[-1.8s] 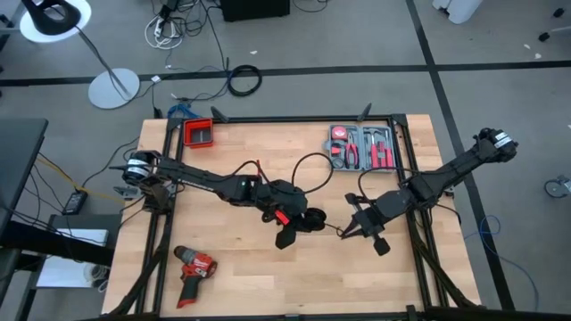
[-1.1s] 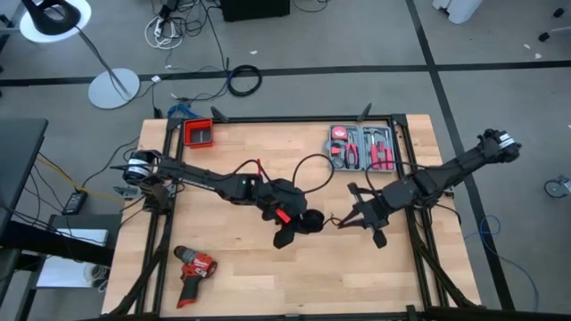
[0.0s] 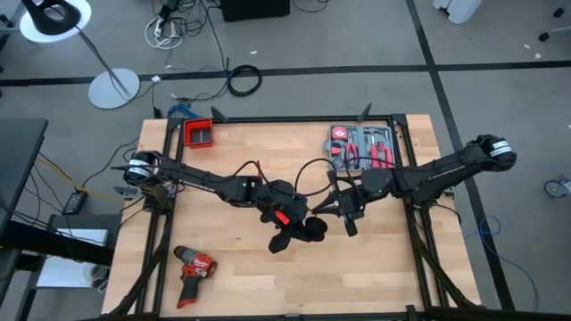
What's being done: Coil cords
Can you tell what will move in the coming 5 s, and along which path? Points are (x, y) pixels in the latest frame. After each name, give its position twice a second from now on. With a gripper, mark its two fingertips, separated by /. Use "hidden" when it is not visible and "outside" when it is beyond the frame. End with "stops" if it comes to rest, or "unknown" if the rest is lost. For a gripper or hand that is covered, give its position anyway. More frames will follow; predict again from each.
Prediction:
black coiled cord: (314, 227) (319, 226) (321, 223) (324, 220) (327, 217) (327, 215) (328, 218) (329, 227) stops
robot's left gripper: (310, 241)/(310, 241) (314, 239)/(314, 239) (321, 231)/(321, 231) (324, 225)/(324, 225) (327, 222)/(327, 222) (328, 222)/(328, 222) (328, 226)/(328, 226) (330, 241)/(330, 241) (333, 239)/(333, 239) (334, 233)/(334, 233) (334, 234)/(334, 234)
robot's right gripper: (312, 211)/(312, 211) (309, 217)/(309, 217) (312, 218)/(312, 218) (321, 218)/(320, 216) (321, 220)/(320, 217) (321, 218)/(320, 215) (320, 214)/(320, 211) (330, 212)/(330, 209) (331, 205)/(330, 202) (317, 207)/(316, 201) (299, 209)/(298, 202)

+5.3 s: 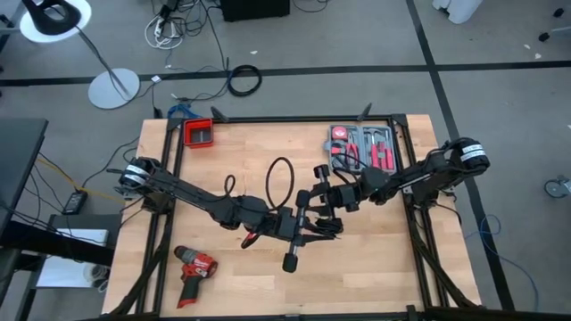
black coiled cord: (329, 226) (329, 226) (328, 225) (328, 225) (326, 224) (322, 223) (319, 217) (318, 219) stops
robot's left gripper: (333, 237)/(333, 237) (334, 236)/(334, 236) (333, 236)/(333, 236) (333, 238)/(333, 238) (333, 236)/(333, 236) (325, 235)/(325, 235) (321, 227)/(321, 227) (318, 228)/(318, 228) (318, 235)/(318, 235) stops
robot's right gripper: (300, 208)/(299, 201) (302, 213)/(300, 206) (299, 208)/(299, 208) (296, 208)/(296, 208) (307, 220)/(307, 220) (324, 228)/(324, 228) (332, 238)/(332, 238) (329, 236)/(329, 236) (334, 219)/(333, 217) (327, 230)/(326, 226) (328, 233)/(326, 226)

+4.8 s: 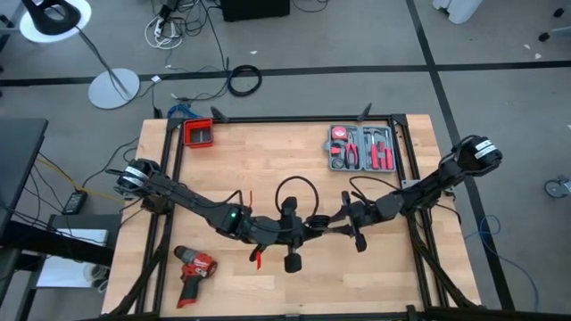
black coiled cord: (319, 222) (321, 222) (321, 222) (310, 224) (310, 228) (315, 233) (325, 239) (328, 236) (332, 235) (335, 233) (335, 229)
robot's left gripper: (321, 234)/(321, 234) (323, 234)/(323, 234) (323, 234)/(323, 234) (311, 235)/(311, 235) (310, 240)/(310, 240) (315, 249)/(315, 249) (324, 256)/(324, 256) (327, 252)/(327, 252) (332, 248)/(332, 248) (333, 249)/(333, 249) (331, 255)/(331, 255)
robot's right gripper: (327, 230)/(325, 223) (328, 233)/(326, 226) (326, 228)/(326, 226) (333, 240)/(332, 240) (331, 235)/(331, 235) (327, 229)/(327, 229) (326, 225)/(326, 224) (322, 225)/(322, 224) (323, 224)/(321, 221) (325, 222)/(322, 219) (328, 214)/(325, 211)

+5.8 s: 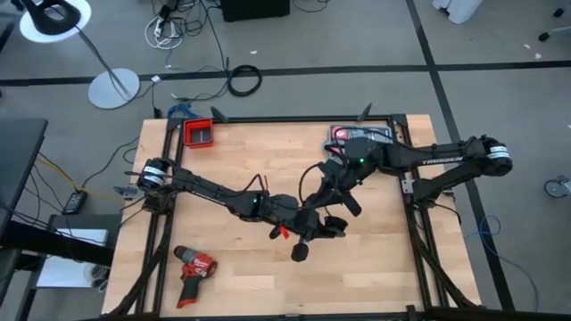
black coiled cord: (335, 224) (334, 214) (332, 205) (336, 211) (340, 219) (342, 221) (342, 228) stops
robot's left gripper: (334, 237)/(334, 237) (336, 224)/(336, 224) (330, 207)/(330, 207) (336, 213)/(336, 213) (338, 223)/(338, 223) (340, 224)/(340, 224) (342, 227)/(342, 227) (341, 233)/(341, 233) (341, 232)/(341, 232) (343, 229)/(343, 229) (344, 228)/(344, 228)
robot's right gripper: (313, 208)/(311, 205) (321, 196)/(320, 193) (320, 184)/(320, 181) (316, 184)/(315, 181) (317, 193)/(316, 191) (320, 195)/(319, 193) (333, 205)/(333, 204) (348, 205)/(348, 204) (344, 222)/(343, 219) (344, 230)/(341, 224) (343, 234)/(341, 228)

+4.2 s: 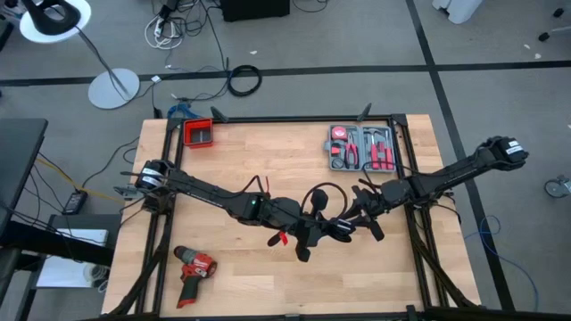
black coiled cord: (343, 229) (343, 226) (343, 226) (343, 226) (339, 226) (334, 226) (329, 226) (331, 237) (328, 249) (330, 250) (333, 248)
robot's left gripper: (341, 231)/(341, 231) (343, 229)/(343, 229) (344, 228)/(344, 228) (344, 228)/(344, 228) (342, 227)/(342, 227) (335, 230)/(335, 230) (325, 232)/(325, 232) (326, 244)/(326, 244) (323, 259)/(323, 259) (325, 260)/(325, 260) (329, 262)/(329, 262)
robot's right gripper: (343, 225)/(341, 220) (345, 233)/(342, 227) (342, 234)/(340, 228) (342, 233)/(342, 233) (350, 243)/(350, 243) (358, 241)/(358, 240) (366, 259)/(366, 259) (360, 253)/(360, 252) (349, 232)/(349, 232) (332, 230)/(331, 230) (322, 231)/(322, 231)

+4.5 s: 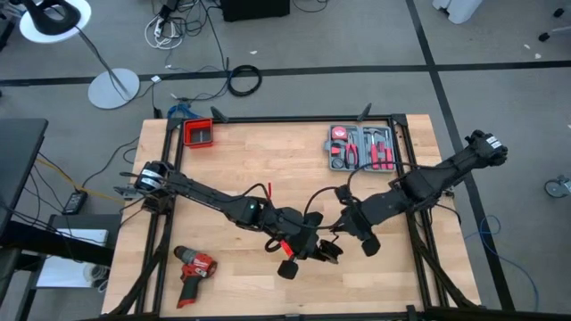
black coiled cord: (330, 250) (333, 248) (336, 246) (337, 244) (340, 243) (340, 239) (335, 235) (333, 239) (331, 242) (330, 243) (327, 247)
robot's left gripper: (325, 260)/(325, 260) (329, 262)/(329, 262) (334, 255)/(334, 255) (341, 252)/(341, 252) (343, 249)/(343, 249) (341, 244)/(341, 244) (334, 244)/(334, 244) (331, 248)/(331, 248) (330, 249)/(330, 249) (331, 254)/(331, 254) (329, 257)/(329, 257)
robot's right gripper: (332, 230)/(331, 230) (322, 231)/(322, 231) (328, 240)/(328, 239) (332, 242)/(332, 241) (338, 245)/(337, 245) (357, 251)/(357, 250) (356, 247)/(356, 246) (342, 247)/(341, 244) (339, 250)/(338, 247) (337, 250)/(335, 247) (331, 250)/(330, 248)

